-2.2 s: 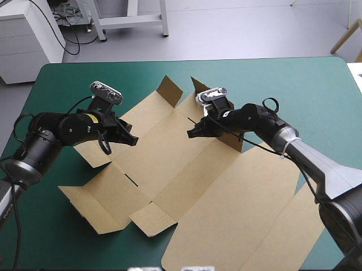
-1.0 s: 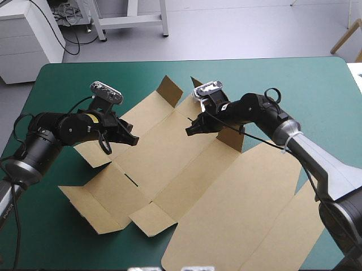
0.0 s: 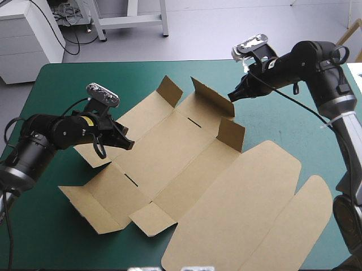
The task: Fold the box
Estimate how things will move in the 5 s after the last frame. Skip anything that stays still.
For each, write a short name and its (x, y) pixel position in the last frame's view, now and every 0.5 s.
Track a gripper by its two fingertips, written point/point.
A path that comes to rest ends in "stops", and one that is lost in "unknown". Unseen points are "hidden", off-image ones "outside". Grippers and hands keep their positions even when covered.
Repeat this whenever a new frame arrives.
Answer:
brown cardboard box: (200, 182) (200, 182) (200, 182) (200, 182) (200, 182) (200, 182) (200, 182) (200, 181) (201, 181) (201, 174) (198, 174)
left gripper: (125, 128)/(127, 130) (99, 153)/(101, 155) (93, 171)/(95, 173) (88, 186)/(90, 188) (87, 185)/(89, 187) (87, 185)/(89, 187) (88, 183)/(89, 185) stops
right gripper: (235, 92)/(237, 90) (243, 91)/(245, 88) (239, 102)/(246, 102) (234, 112)/(245, 115) (229, 121)/(238, 122) (223, 134)/(233, 129) (226, 134)/(231, 132) (226, 134)/(229, 133) (226, 134)/(229, 132) (217, 127)/(219, 124) (204, 125)/(204, 123)

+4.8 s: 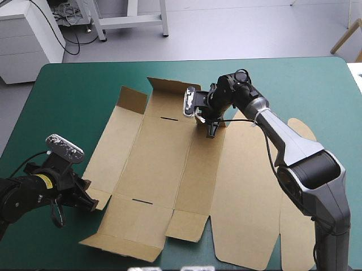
brown cardboard box: (200, 172) (194, 177) (196, 177) stops
left gripper: (88, 181)/(90, 183) (88, 181)/(90, 183) (88, 180)/(90, 183) (88, 180)/(90, 182) (88, 180)/(90, 182) (89, 176)/(90, 178) (89, 170)/(90, 173) (87, 163)/(88, 167) (83, 155)/(83, 160) (76, 152)/(76, 157) (67, 154)/(65, 159)
right gripper: (208, 125)/(208, 122) (199, 126)/(199, 124) (197, 128)/(197, 122) (191, 122)/(192, 112) (209, 94)/(214, 81) (240, 100)/(246, 86) (275, 128)/(278, 113) (295, 147)/(297, 133) (297, 157)/(297, 145) (298, 162)/(298, 151) (298, 162)/(298, 151)

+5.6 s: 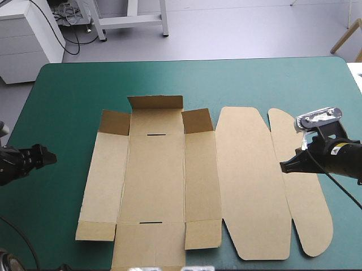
brown cardboard box: (197, 177) (198, 177) (198, 177) (199, 177) (199, 177) (199, 177) (199, 175) (198, 164) (202, 162) (204, 168) (204, 176)
left gripper: (55, 157)/(51, 162) (78, 169)/(72, 175) (101, 182)/(93, 188) (121, 193)/(110, 199) (121, 194)/(112, 198) (118, 196)/(114, 198) (114, 193)/(112, 195) (114, 151)/(112, 153) (126, 118)/(124, 116) (141, 107)/(140, 105) (154, 108)/(153, 105)
right gripper: (298, 162)/(298, 151) (298, 162)/(298, 151) (298, 162)/(298, 151) (298, 162)/(298, 151) (298, 162)/(297, 151) (298, 163)/(297, 151) (298, 160)/(297, 149) (307, 147)/(305, 132) (313, 141)/(312, 124) stops

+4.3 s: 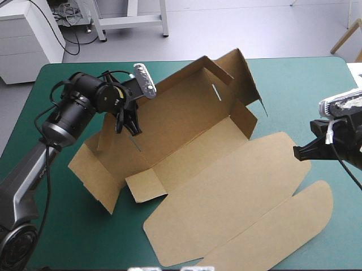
brown cardboard box: (204, 165) (204, 173) (203, 180) (193, 181) (192, 183) stops
left gripper: (136, 107)/(134, 105) (148, 108)/(148, 105) (161, 107)/(161, 104) (157, 111)/(157, 108) (158, 115)/(158, 113) (159, 119)/(159, 116) stops
right gripper: (313, 140)/(312, 124) (313, 139)/(312, 123) (313, 138)/(312, 122) (313, 138)/(312, 122) (307, 140)/(306, 121) (300, 143)/(299, 121) (295, 98)/(287, 78) (274, 85)/(265, 76) (261, 91)/(253, 87) (265, 108)/(256, 103) (268, 126)/(259, 118)

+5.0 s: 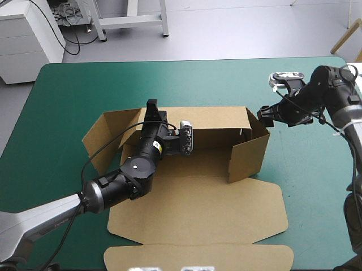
brown cardboard box: (192, 185) (191, 185) (191, 185) (191, 185) (191, 185) (190, 185) (191, 188) (192, 194) (192, 194) (202, 189) (214, 184)
left gripper: (157, 119)/(157, 116) (157, 119)/(157, 116) (157, 119)/(157, 116) (157, 119)/(157, 116) (157, 119)/(157, 116) (158, 121)/(158, 117) (163, 133)/(162, 118) (174, 153)/(172, 125) (190, 166)/(184, 134) (149, 138)/(147, 124) (92, 99)/(95, 107)
right gripper: (268, 125)/(259, 117) (266, 147)/(253, 136) (263, 164)/(248, 152) (257, 167)/(240, 155) (247, 164)/(231, 151) (243, 155)/(234, 144) (242, 145)/(238, 139) (240, 142)/(237, 139) (240, 142)/(237, 139) (248, 139)/(244, 137) (257, 136)/(254, 134)

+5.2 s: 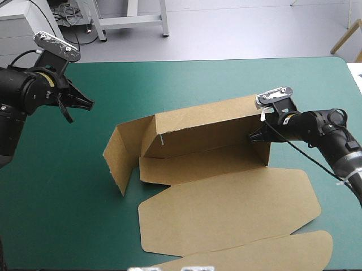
brown cardboard box: (219, 182) (219, 180) (218, 179) (215, 167) (213, 166) (213, 166) (213, 166) (213, 166) (213, 167) (216, 167) (230, 150)
left gripper: (69, 82)/(75, 100) (59, 81)/(66, 99) (59, 81)/(66, 99) (62, 81)/(68, 99) (64, 80)/(71, 98) (64, 81)/(70, 99) (62, 79)/(68, 97) (62, 78)/(68, 97) (61, 79)/(68, 97) (63, 86)/(68, 103) (76, 116)/(79, 126)
right gripper: (261, 134)/(257, 133) (263, 131)/(260, 130) (262, 127)/(259, 126) (252, 109)/(246, 110) (251, 110)/(237, 112) (251, 98)/(241, 97) (259, 94)/(248, 89) (250, 105)/(239, 106) (252, 115)/(240, 118) (254, 112)/(249, 113) (280, 91)/(276, 91)

